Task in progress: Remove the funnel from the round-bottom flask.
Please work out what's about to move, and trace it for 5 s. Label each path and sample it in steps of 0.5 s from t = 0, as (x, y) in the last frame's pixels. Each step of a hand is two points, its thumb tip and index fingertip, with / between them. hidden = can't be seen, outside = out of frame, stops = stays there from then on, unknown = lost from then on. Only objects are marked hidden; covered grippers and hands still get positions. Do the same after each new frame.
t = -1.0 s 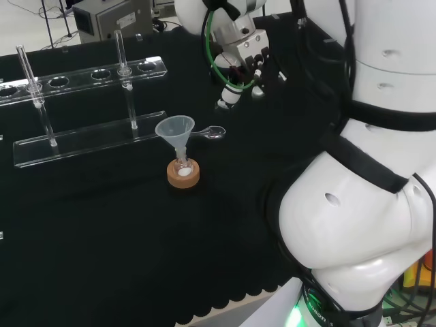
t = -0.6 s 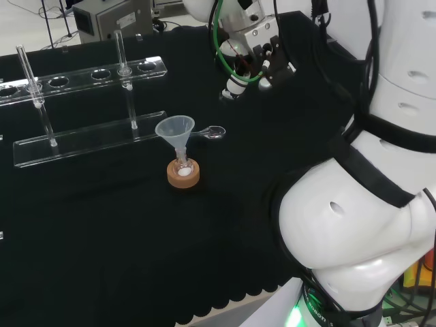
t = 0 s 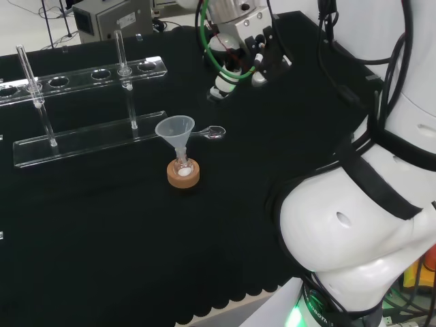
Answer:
translucent plastic funnel: (176, 133) (176, 133) (176, 133) (176, 133) (176, 133) (176, 133) (176, 132) (176, 129) (176, 125) (179, 116) (183, 106)
five-fingered robot hand: (212, 98)/(208, 63) (189, 104)/(186, 67) (174, 114)/(171, 78) (164, 131)/(161, 94) (163, 137)/(160, 101) (165, 142)/(163, 110) (167, 144)/(167, 116) (171, 143)/(170, 115) (176, 143)/(173, 113) (178, 132)/(176, 104) (181, 120)/(179, 93)

